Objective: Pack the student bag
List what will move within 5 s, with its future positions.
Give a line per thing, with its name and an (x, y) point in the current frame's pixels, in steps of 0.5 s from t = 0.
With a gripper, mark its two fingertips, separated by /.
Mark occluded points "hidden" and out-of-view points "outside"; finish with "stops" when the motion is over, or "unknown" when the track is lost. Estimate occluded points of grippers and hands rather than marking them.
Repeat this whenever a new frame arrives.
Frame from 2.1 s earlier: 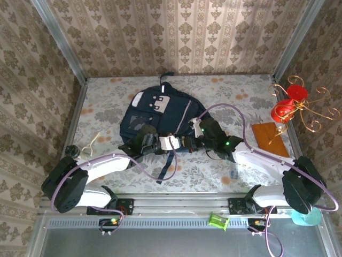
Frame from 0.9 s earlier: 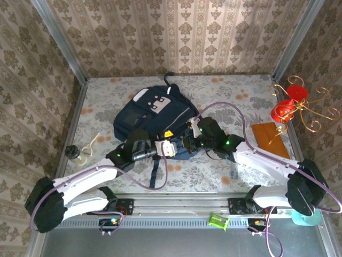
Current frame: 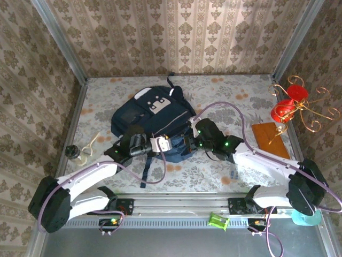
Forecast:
navy blue backpack: (155, 123) (153, 124) (153, 125) (153, 126) (152, 127) (152, 128) (153, 129) stops
left gripper: (169, 141)/(170, 144) (160, 138)/(161, 141) (168, 128)/(174, 147) (181, 137)/(182, 140) (169, 138)/(170, 141) (161, 141)/(162, 143) (161, 141)/(161, 144) (160, 141)/(161, 144) (160, 141)/(160, 144) (159, 142)/(160, 145) (162, 137)/(166, 153)
right gripper: (185, 139)/(185, 143) (188, 134)/(189, 138) (186, 137)/(187, 140) (186, 138)/(187, 142) (186, 137)/(187, 140) (188, 131)/(189, 134) (188, 124)/(189, 128) (188, 119)/(188, 123) (187, 115)/(188, 119) (200, 107)/(200, 113) (192, 111)/(193, 117)

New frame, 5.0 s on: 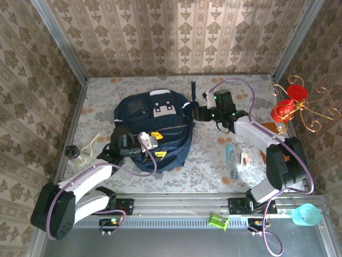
left gripper: (162, 137)/(166, 153) (147, 131)/(150, 137) (144, 135)/(147, 141) (142, 131)/(145, 136) (140, 125)/(142, 129) (140, 124)/(142, 129) (140, 124)/(142, 128) (151, 126)/(154, 132) (165, 139)/(167, 144) (163, 141)/(165, 144) (164, 137)/(165, 140)
right gripper: (192, 111)/(193, 117) (189, 116)/(185, 128) (188, 120)/(184, 132) (184, 125)/(182, 134) (181, 131)/(183, 135) (182, 131)/(184, 136) (182, 131)/(184, 136) (184, 131)/(186, 136) (185, 131)/(186, 136) (184, 130)/(186, 135) (184, 135)/(186, 140)

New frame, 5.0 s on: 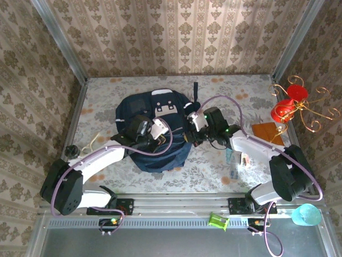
navy blue backpack: (156, 130) (158, 127) (160, 126) (162, 126) (163, 125) (167, 126) (164, 127) (159, 127) stops
left gripper: (164, 137)/(165, 140) (174, 134)/(175, 138) (169, 133)/(171, 136) (160, 132)/(162, 135) (152, 131)/(154, 135) (152, 130)/(154, 134) (151, 132)/(153, 136) (149, 136)/(151, 139) (149, 140)/(151, 143) (151, 140)/(153, 143) (157, 138)/(159, 142)
right gripper: (184, 135)/(186, 140) (185, 133)/(186, 138) (186, 133)/(187, 138) (186, 133)/(188, 138) (187, 133)/(189, 138) (180, 141)/(182, 145) (176, 141)/(178, 145) (175, 138)/(177, 142) (173, 144)/(175, 148) (167, 150)/(169, 154) (175, 146)/(177, 151)

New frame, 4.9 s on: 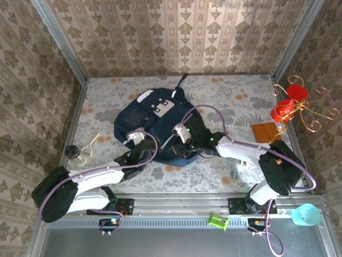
navy blue backpack: (159, 126) (162, 120) (163, 120) (164, 121) (165, 122) (164, 123) stops
left gripper: (157, 139)/(159, 142) (160, 135)/(162, 141) (161, 128)/(164, 133) (161, 130)/(163, 134) (159, 131)/(161, 134) (157, 131)/(159, 134) (155, 130)/(157, 134) (154, 129)/(156, 133) (154, 129)/(156, 132) (166, 130)/(168, 133) (186, 131)/(188, 135)
right gripper: (173, 148)/(175, 153) (185, 139)/(186, 143) (185, 139)/(187, 144) (185, 142)/(186, 147) (180, 147)/(181, 152) (171, 151)/(172, 155) (164, 148)/(165, 153) (162, 146)/(162, 150) (158, 146)/(159, 150) (172, 139)/(172, 144) (197, 128)/(197, 133)

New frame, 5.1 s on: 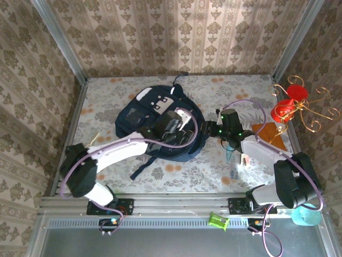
teal highlighter pen: (229, 153) (229, 153) (229, 153) (228, 152) (221, 149) (188, 132) (165, 125) stops
left gripper: (190, 132)/(192, 135) (186, 128)/(188, 131) (178, 124)/(180, 127) (170, 120)/(172, 123) (164, 117)/(165, 120) (165, 117)/(166, 120) (162, 114)/(162, 118) stops
right gripper: (202, 126)/(201, 131) (204, 129)/(203, 134) (210, 135)/(211, 139) (217, 143)/(221, 146) (216, 145)/(222, 147) (184, 127)/(184, 132) (165, 115)/(165, 120) (184, 118)/(182, 128) (221, 158)/(232, 162) (220, 164)/(235, 171) (223, 164)/(231, 166)

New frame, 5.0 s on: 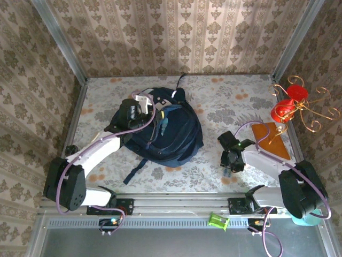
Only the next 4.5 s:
clear plastic case with blue end: (228, 165) (197, 143) (169, 126) (163, 122) stops
red plastic goblet: (287, 105) (287, 105) (287, 105) (287, 105) (287, 105) (287, 105) (284, 105) (279, 106) stops
right gripper: (223, 164)/(231, 166) (193, 141)/(195, 145) (167, 120)/(167, 125) (169, 115)/(169, 122) (199, 128)/(203, 137) (230, 146)/(243, 153) (231, 150)/(247, 158) (230, 152)/(246, 160) (230, 153)/(246, 161) (228, 157)/(245, 165)

